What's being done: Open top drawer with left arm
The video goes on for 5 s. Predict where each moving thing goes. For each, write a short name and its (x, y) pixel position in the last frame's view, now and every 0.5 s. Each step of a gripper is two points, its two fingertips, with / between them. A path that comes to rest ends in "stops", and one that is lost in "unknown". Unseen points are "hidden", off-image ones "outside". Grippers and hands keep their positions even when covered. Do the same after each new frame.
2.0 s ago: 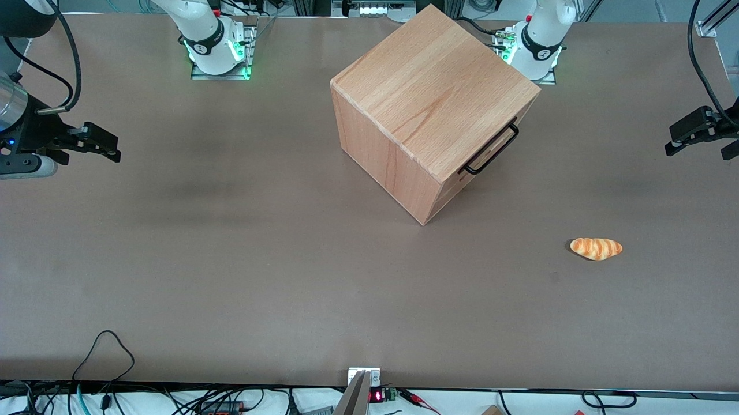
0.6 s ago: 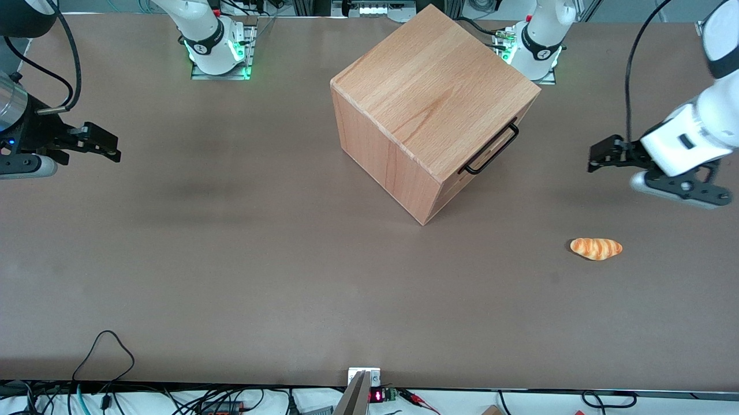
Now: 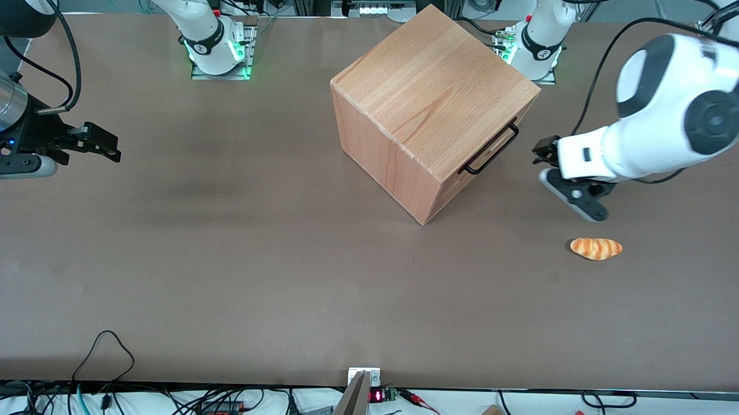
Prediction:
wooden top drawer with black handle: (445, 119) (445, 119) (445, 119) (445, 119) (445, 119) (445, 119) (446, 120) (454, 127) (468, 137) (480, 148) (490, 156)
gripper: (537, 161)/(569, 187) (504, 151)/(528, 179) (502, 150)/(522, 180) (498, 148)/(516, 179) (492, 149)/(509, 179) (491, 151)/(507, 180) (490, 153)/(507, 182) (497, 163)/(515, 192) (509, 175)/(529, 203) (522, 186)/(544, 214) (532, 196)/(555, 223)

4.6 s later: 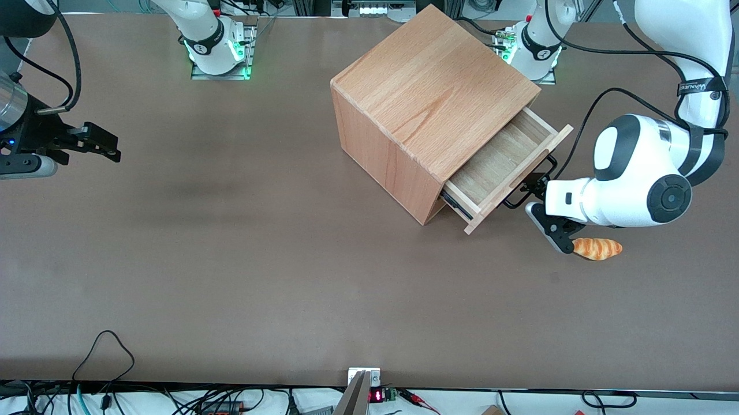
wooden top drawer with black handle: (483, 150) (492, 157) (502, 165) (510, 171) (515, 175) (515, 175) (516, 175) (517, 176) stops
gripper: (524, 189)/(546, 216) (535, 198)/(558, 225) (546, 205)/(570, 231) (554, 211)/(580, 237) (560, 216)/(586, 242) (560, 215)/(586, 241) (560, 215)/(585, 240) (561, 215)/(586, 239) (572, 214)/(598, 239) (579, 212)/(606, 237) (604, 210)/(635, 237)

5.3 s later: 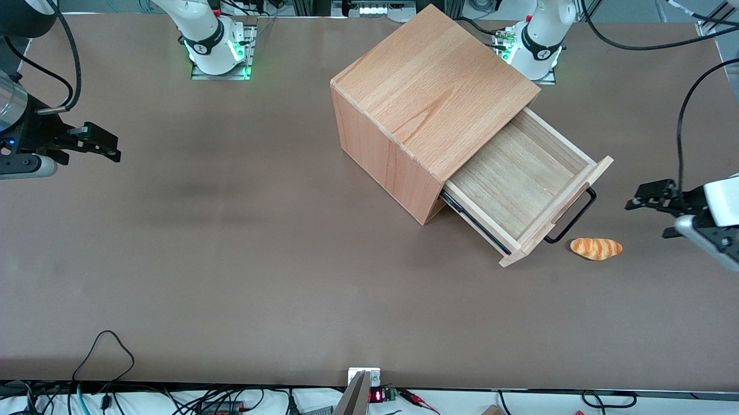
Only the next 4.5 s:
gripper: (629, 206)/(663, 232) (658, 199)/(700, 215) (666, 194)/(711, 197) (661, 169)/(710, 168) (660, 148)/(708, 144) (659, 144)/(706, 140) (654, 146)/(703, 142) (648, 149)/(696, 143) (628, 150)/(676, 147) (627, 148)/(675, 145)

